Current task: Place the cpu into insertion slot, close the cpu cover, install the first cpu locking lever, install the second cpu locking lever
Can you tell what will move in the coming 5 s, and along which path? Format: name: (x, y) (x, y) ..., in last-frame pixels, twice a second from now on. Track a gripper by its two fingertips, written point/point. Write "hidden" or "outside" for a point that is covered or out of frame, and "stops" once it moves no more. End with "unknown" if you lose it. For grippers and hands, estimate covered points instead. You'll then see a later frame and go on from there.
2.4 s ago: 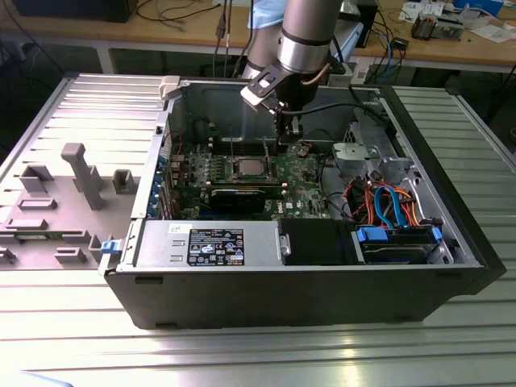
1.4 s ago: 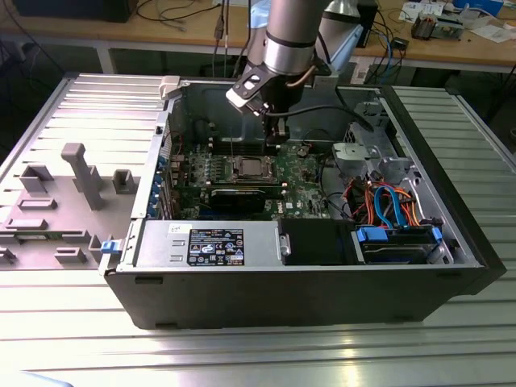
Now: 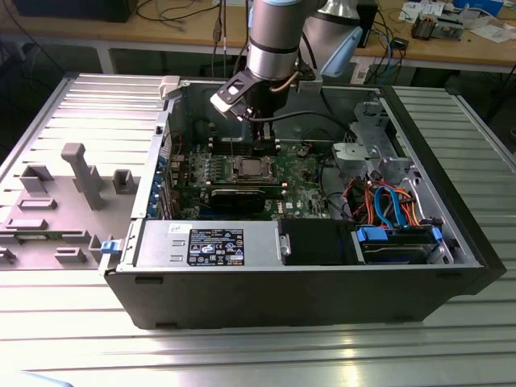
metal cpu locking lever: (260, 163) (257, 165) (255, 167) (254, 169) (254, 171) (253, 172) stops
gripper: (256, 156)/(256, 156) (251, 158)/(251, 157) (248, 159)/(248, 159) (247, 161)/(247, 161) (246, 164)/(246, 163) (246, 165)/(246, 165) stops

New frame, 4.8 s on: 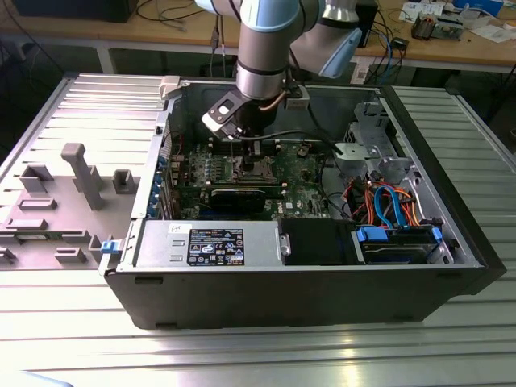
gripper: (247, 169)/(247, 168) (248, 166)/(248, 166) (252, 166)/(252, 165) (253, 163)/(253, 162) (253, 158)/(253, 158) (253, 154)/(253, 154) (254, 149)/(254, 149) stops

